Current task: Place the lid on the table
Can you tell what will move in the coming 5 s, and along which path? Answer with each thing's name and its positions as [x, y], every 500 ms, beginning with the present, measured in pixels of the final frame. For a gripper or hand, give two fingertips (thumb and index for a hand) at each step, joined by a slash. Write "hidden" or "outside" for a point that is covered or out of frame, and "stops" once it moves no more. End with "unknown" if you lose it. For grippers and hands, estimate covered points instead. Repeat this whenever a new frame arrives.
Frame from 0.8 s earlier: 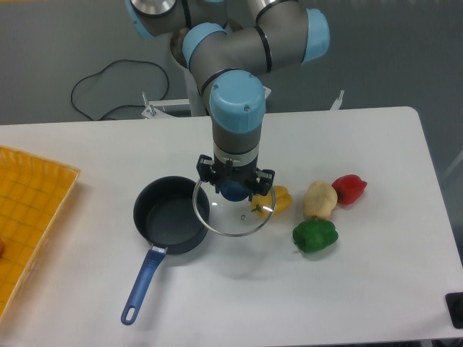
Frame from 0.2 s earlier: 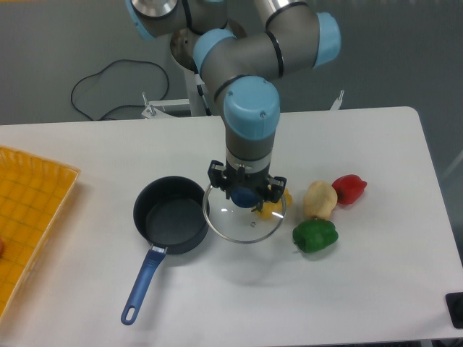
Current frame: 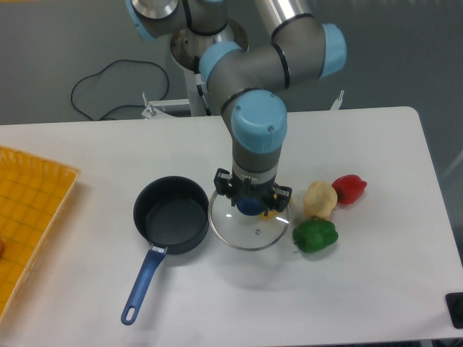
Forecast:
glass lid with blue knob: [250, 218] [258, 234] [261, 251] [261, 262] [255, 267] [252, 272] [251, 275] [250, 276] [249, 276] [245, 276] [244, 275]
gripper: [261, 212]/[238, 206] [270, 229]/[247, 223] [273, 247]/[250, 240] [273, 259]/[251, 253] [266, 265]/[244, 258] [261, 271]/[240, 264] [261, 276]/[240, 269] [259, 276]/[238, 269] [258, 278]/[237, 271] [255, 278]/[233, 271] [254, 278]/[232, 271]

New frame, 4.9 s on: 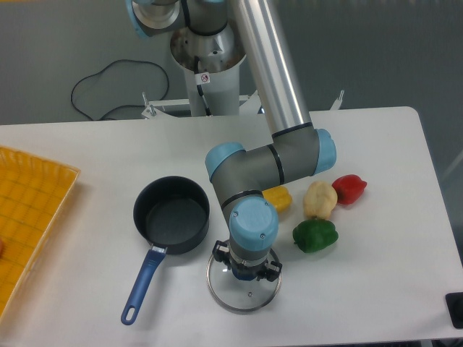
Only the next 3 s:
dark saucepan with blue handle: [168, 226] [168, 226] [168, 226] [168, 226] [176, 215] [196, 184] [198, 181]
human hand: outside outside outside outside [137, 294]/[131, 286] [148, 250]/[143, 243] outside
gripper: [254, 279]/[232, 271] [254, 278]/[231, 270] [259, 281]/[228, 270] [262, 281]/[225, 268] [268, 277]/[229, 263] [289, 251]/[249, 235] [319, 215]/[279, 197]

